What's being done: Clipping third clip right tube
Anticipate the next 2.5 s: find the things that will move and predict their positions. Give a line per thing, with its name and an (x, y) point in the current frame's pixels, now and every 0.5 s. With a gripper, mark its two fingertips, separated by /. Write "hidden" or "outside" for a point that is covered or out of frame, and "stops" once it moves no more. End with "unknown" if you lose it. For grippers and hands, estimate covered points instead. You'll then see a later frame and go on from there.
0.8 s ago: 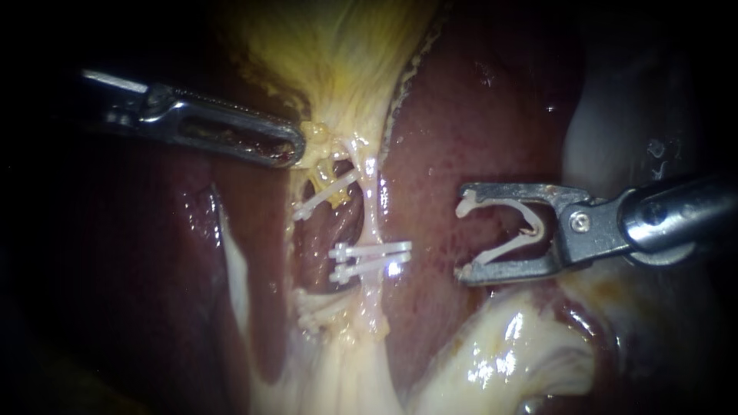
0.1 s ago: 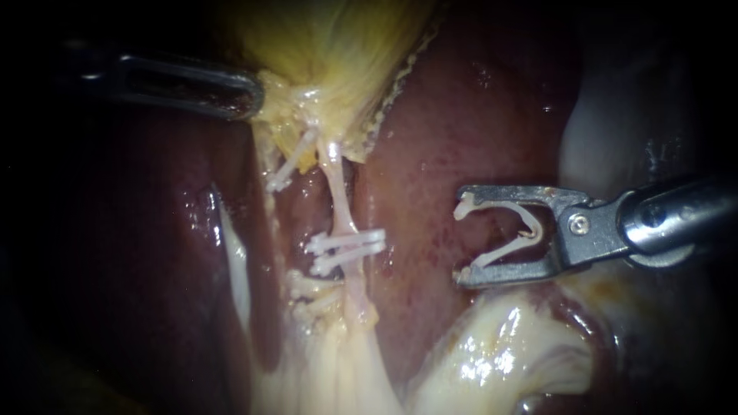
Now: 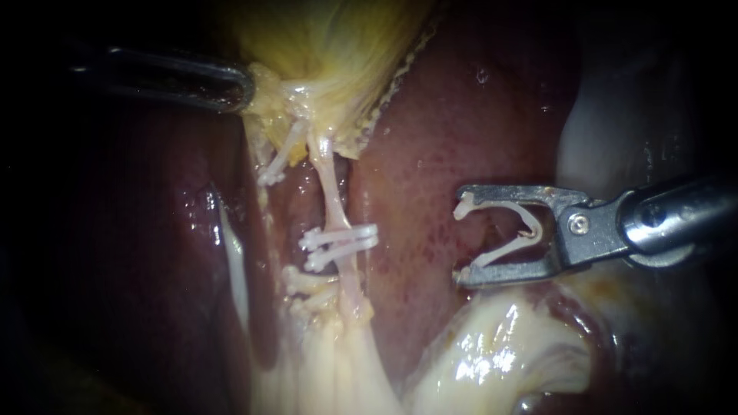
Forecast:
open white surgical clip: (498, 234) (479, 213) (420, 195) (378, 186) (331, 184) (322, 160)
right gripper: (458, 193)/(454, 278) (439, 176)/(430, 258) (382, 165)/(364, 233) (345, 160)/(331, 219) (294, 167)/(285, 216) (283, 146)/(276, 188)

